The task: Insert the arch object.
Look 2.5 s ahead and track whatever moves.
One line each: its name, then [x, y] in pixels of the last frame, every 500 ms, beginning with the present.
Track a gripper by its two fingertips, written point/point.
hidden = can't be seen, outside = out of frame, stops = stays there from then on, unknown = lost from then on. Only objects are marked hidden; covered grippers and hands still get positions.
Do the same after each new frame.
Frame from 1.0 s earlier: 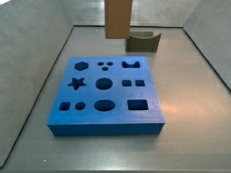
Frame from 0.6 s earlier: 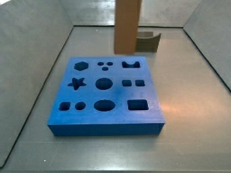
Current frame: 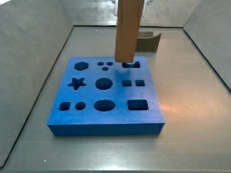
brown arch block: [128, 30] [130, 36] [136, 36] [136, 36] [136, 38] [135, 44]
robot gripper: [116, 15]/[143, 16] [119, 23]/[144, 24] [126, 24]/[151, 25] [126, 24]/[151, 25] [126, 26]/[151, 27] [126, 33]/[150, 33]

